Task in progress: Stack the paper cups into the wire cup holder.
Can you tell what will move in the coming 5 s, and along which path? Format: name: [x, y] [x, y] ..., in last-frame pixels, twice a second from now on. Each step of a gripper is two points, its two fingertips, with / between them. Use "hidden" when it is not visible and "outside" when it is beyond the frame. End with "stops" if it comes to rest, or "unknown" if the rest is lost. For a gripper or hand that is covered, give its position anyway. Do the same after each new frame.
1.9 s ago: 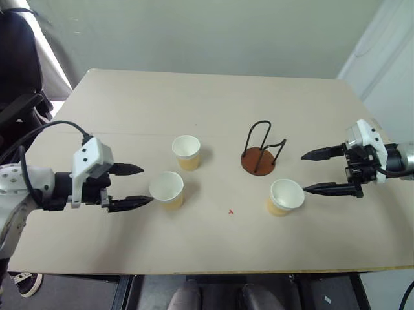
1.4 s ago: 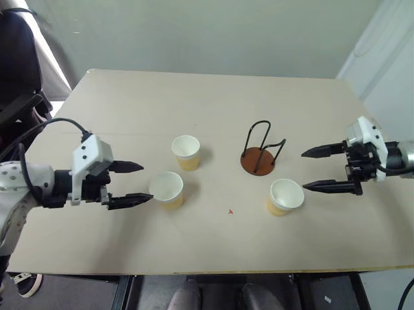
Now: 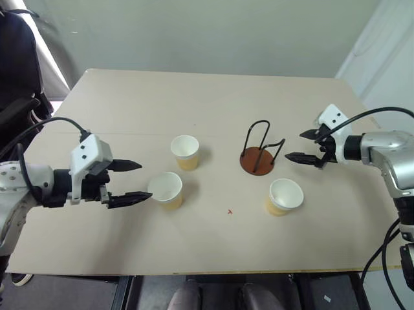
wire cup holder with wooden base: [261, 152] [261, 152] [264, 151] [252, 159] [234, 188] [229, 206] [230, 211] [229, 214] stops
left gripper: [142, 167]/[153, 194] [143, 168]/[153, 195] [142, 168]/[153, 196] [142, 169]/[153, 196] [143, 168]/[153, 195] [144, 166]/[154, 195] [145, 166]/[155, 194] [145, 165]/[155, 193] [149, 165]/[158, 192] [158, 121]/[160, 166] [151, 156]/[149, 201]
right gripper: [299, 135]/[284, 156] [294, 131]/[276, 147] [285, 137]/[279, 142] [268, 142]/[266, 146] [246, 167]/[245, 171] [239, 183]/[238, 187] [242, 185]/[240, 194] [245, 182]/[241, 206] [259, 155]/[259, 188] [295, 175]/[301, 211] [285, 187]/[293, 222]

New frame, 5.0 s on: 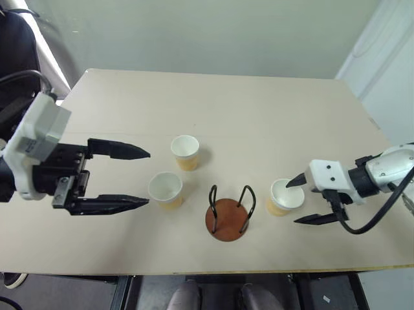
yellow and white paper cup: [285, 197] [283, 189] [282, 182] [271, 168] [245, 177] [240, 186] [234, 204] [234, 209] stops
yellow and white paper cup: [166, 191] [166, 191] [166, 191] [165, 191] [164, 192] [164, 192] [164, 192] [166, 191] [164, 192] [170, 192] [195, 184]
left gripper: [151, 156]/[149, 201] [150, 152]/[150, 197] [149, 148]/[151, 192] [150, 148]/[153, 192] [153, 151]/[156, 194] [153, 151]/[157, 195] [153, 165]/[155, 206] [162, 186]/[159, 225] [172, 194]/[166, 225] [174, 202]/[173, 211] [196, 193]/[196, 202]
right gripper: [285, 187]/[293, 222] [286, 186]/[289, 209] [287, 185]/[285, 197] [280, 171]/[275, 181] [255, 179]/[251, 190] [248, 188]/[245, 199] [242, 178]/[250, 208] [289, 136]/[298, 167] [305, 151]/[313, 180] [307, 150]/[312, 179] [311, 150]/[315, 179]

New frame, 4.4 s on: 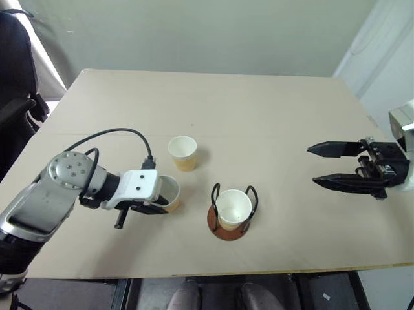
yellow and white paper cup: [165, 193] [190, 185] [216, 177] [238, 174] [237, 188] [236, 203] [237, 206] stops
yellow and white paper cup: [183, 153] [183, 153] [183, 153] [183, 153] hidden hidden hidden [189, 153] [191, 154] [215, 147] [235, 165]
left gripper: [169, 203]/[169, 212] [192, 195]/[192, 204] [214, 187]/[215, 195] [234, 183]/[234, 192] [237, 188]/[226, 204] [240, 192]/[219, 216] [229, 176]/[208, 206] [202, 153]/[195, 180] [196, 155]/[196, 169] [213, 152]/[218, 165] [230, 172]/[234, 185]
right gripper: [307, 150]/[312, 179] [311, 150]/[314, 179] [314, 150]/[316, 179] [318, 151]/[318, 180] [319, 151]/[318, 180] [320, 151]/[318, 180] [321, 150]/[319, 179] [321, 148]/[319, 177] [321, 156]/[320, 185] [321, 157]/[320, 187] [325, 157]/[322, 187]

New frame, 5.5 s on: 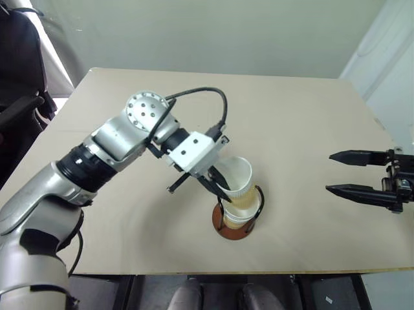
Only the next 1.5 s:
yellow and white paper cup: [235, 181] [236, 189] [236, 197] [237, 202]
left gripper: [231, 191]/[232, 202] [213, 177]/[210, 196] [195, 163]/[189, 191] [163, 154]/[159, 186]
right gripper: [329, 158]/[325, 187] [328, 162]/[326, 191] [328, 166]/[326, 194] [330, 170]/[331, 198]

